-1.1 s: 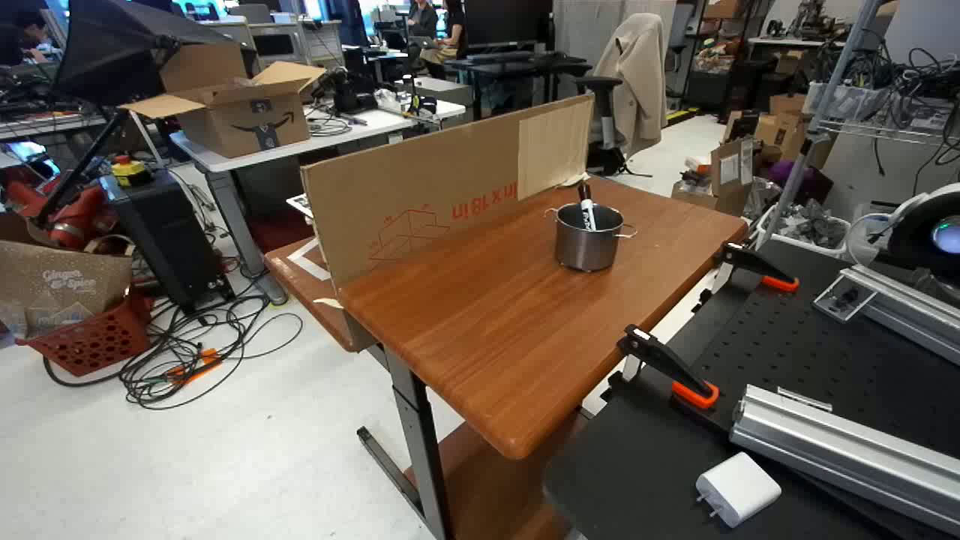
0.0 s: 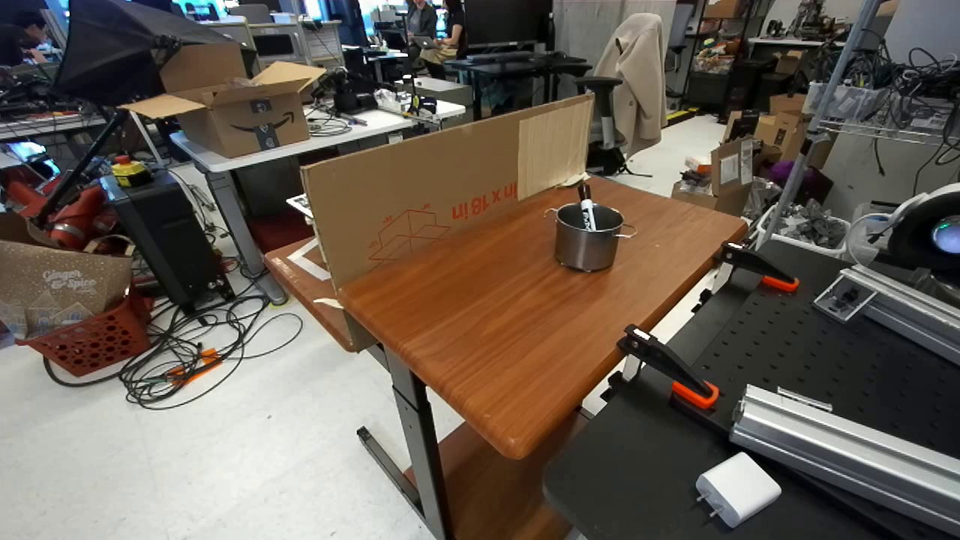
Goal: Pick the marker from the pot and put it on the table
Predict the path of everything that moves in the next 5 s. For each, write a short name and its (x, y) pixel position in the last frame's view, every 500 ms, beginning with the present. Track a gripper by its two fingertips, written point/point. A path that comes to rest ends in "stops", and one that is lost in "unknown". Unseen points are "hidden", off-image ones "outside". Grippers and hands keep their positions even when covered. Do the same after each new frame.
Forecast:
gripper: outside outside outside outside outside (669, 66)/(600, 48) (625, 110)/(562, 92) (617, 150)/(558, 137) (618, 176)/(560, 167) (622, 187)/(565, 184) (608, 199)/(568, 199)

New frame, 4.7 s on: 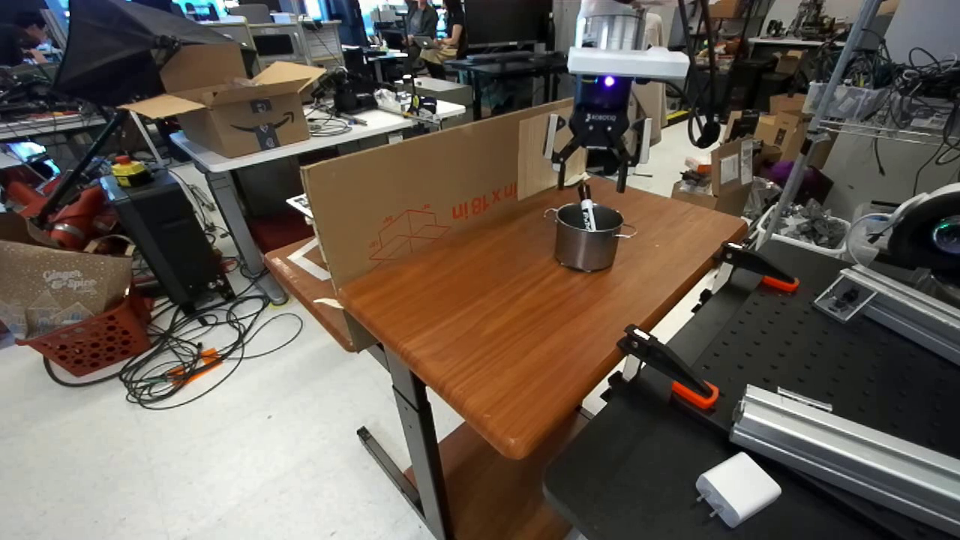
white marker with black cap: (588, 218) (588, 218) (585, 219) (579, 191) (598, 153) (618, 155) (624, 188) (620, 203) (617, 211) (619, 214) (630, 216)
gripper: (620, 192)/(564, 190) (598, 200)/(573, 200) (590, 199)/(578, 199) (584, 178)/(572, 178) (605, 122)/(593, 121) (630, 132)/(618, 131) (630, 171)/(619, 170) (623, 193)/(613, 192) (618, 205)/(609, 205) (622, 205)/(600, 204) (633, 202)/(587, 202)

